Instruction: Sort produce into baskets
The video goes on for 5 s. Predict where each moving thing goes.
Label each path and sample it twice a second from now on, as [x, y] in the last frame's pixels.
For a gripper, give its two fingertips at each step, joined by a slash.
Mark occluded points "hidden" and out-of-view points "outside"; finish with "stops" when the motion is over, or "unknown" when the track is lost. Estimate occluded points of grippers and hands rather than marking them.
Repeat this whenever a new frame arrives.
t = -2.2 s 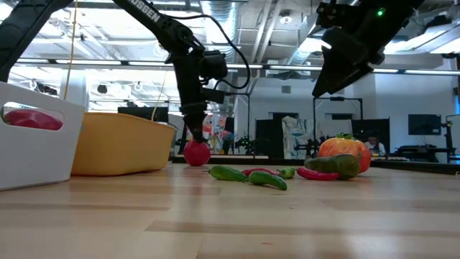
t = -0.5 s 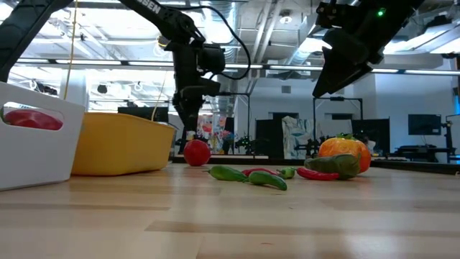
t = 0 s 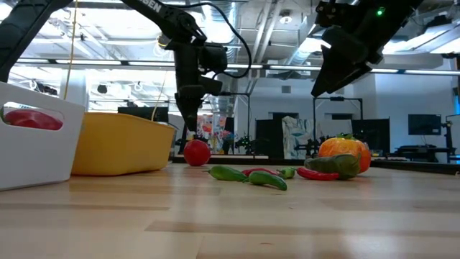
red tomato: [197, 153] [197, 153] [197, 153] [197, 153] [197, 153] [194, 153] [195, 153] [194, 153] [188, 153] [184, 153] [180, 153]
robot's left gripper: [191, 130]/[192, 130] [192, 130]/[193, 130] [196, 129]/[196, 129] [197, 130]/[198, 131] [196, 133]/[196, 133] [199, 143]/[199, 143] [200, 146]/[200, 146] [208, 144]/[208, 144] [212, 144]/[206, 144] [228, 111]/[221, 111] [197, 96]/[187, 87]

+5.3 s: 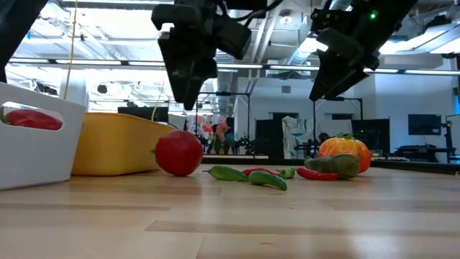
red tomato: [178, 153] [177, 153] [176, 153] [176, 153] [176, 153] [178, 130] [165, 80] [114, 33] [19, 67] hidden hidden
robot's left gripper: [187, 109]/[179, 103] [188, 112]/[181, 109] [191, 113]/[180, 108] [198, 115]/[186, 108] [182, 149]/[160, 155] [183, 149]/[168, 153] [169, 83]/[151, 70] [130, 40]/[98, 16] [15, 72]/outside outside outside

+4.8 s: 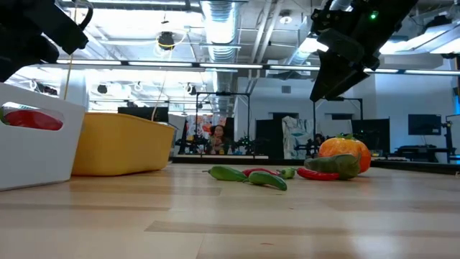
robot's left gripper: outside outside [73, 83]/[34, 65] [167, 82]/[148, 68] [177, 84]/[162, 73] stops
robot's right gripper: [311, 99]/[326, 98] [321, 99]/[334, 96] [330, 82]/[340, 81] [326, 91]/[336, 88] [327, 99]/[332, 99] [329, 115]/[333, 112] [324, 122]/[333, 121] [327, 123]/[337, 127] [328, 123]/[337, 127] [334, 130]/[348, 133] [341, 157]/[354, 156]

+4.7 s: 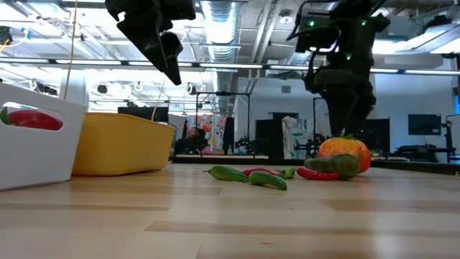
orange pumpkin: [344, 155] [346, 157] [345, 156] [345, 156] [285, 115] [199, 81] [96, 51] [12, 31] [9, 51] [5, 71] [4, 78]
robot's left gripper: [178, 83]/[165, 72] [179, 83]/[165, 71] [179, 83]/[165, 72] [178, 69]/[165, 58] [163, 43]/[154, 31] [156, 29]/[148, 17] [159, 22]/[152, 9] [161, 22]/[154, 8] [161, 21]/[155, 8] [161, 22]/[154, 6] [160, 21]/[153, 2]
robot's right gripper: [335, 137]/[349, 140] [342, 159]/[354, 157] [339, 148]/[351, 149] [340, 147]/[351, 149] [298, 111]/[311, 120] [206, 16]/[217, 51] outside/[121, 28] outside/[39, 42] outside/[38, 51] outside/[40, 54] [143, 11]/[162, 46]

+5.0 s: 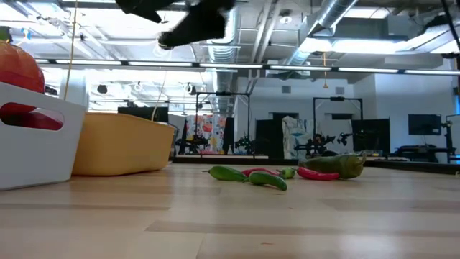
small green pepper: [227, 173] [227, 173] [227, 173] [227, 173] [227, 173] [227, 173] [225, 159] [207, 120] [166, 96] hidden hidden
robot's left gripper: [160, 21]/[153, 2] [171, 44]/[161, 28] [213, 97]/[198, 89] [225, 149]/[212, 148] [230, 166]/[219, 167] [226, 180]/[218, 182] [221, 175]/[218, 176] [200, 121]/[199, 121] [164, 97]/[163, 98] [155, 102]/[155, 104] [155, 102]/[155, 105]
robot's right gripper: [143, 11]/[162, 46] [262, 66]/[265, 78] [326, 99]/[331, 104] [340, 136]/[343, 132] [341, 153]/[343, 145] [340, 153]/[342, 145] [343, 150]/[347, 148] [329, 134]/[335, 136] [327, 134]/[335, 136] [327, 134]/[335, 136] [324, 132]/[336, 137]

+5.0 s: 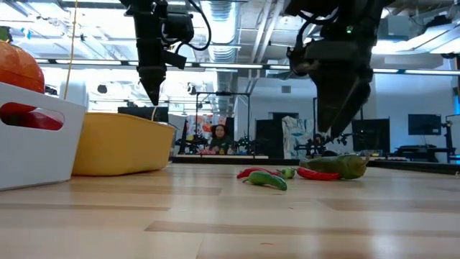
large dark green pepper: [335, 166] [335, 166] [334, 166] [333, 166] [322, 166] [317, 165] [315, 165] [314, 166] [314, 166] [296, 153] [228, 90]
robot's left gripper: [155, 102]/[155, 105] [155, 102]/[156, 105] [155, 102]/[156, 105] [156, 103]/[157, 105] [157, 102]/[157, 105] [157, 102]/[157, 105] [157, 102]/[157, 105] [157, 102]/[157, 105] [157, 102]/[157, 105] [157, 96]/[156, 98] [151, 59]/[151, 57]
robot's right gripper: [324, 132]/[336, 137] [326, 149]/[343, 151] [330, 160]/[345, 161] [325, 170]/[339, 170] [313, 159]/[322, 161] [313, 159]/[319, 160] [314, 160]/[317, 160] [312, 161]/[323, 163] [319, 172]/[330, 173] [301, 160]/[307, 162] [215, 93]/[222, 100]

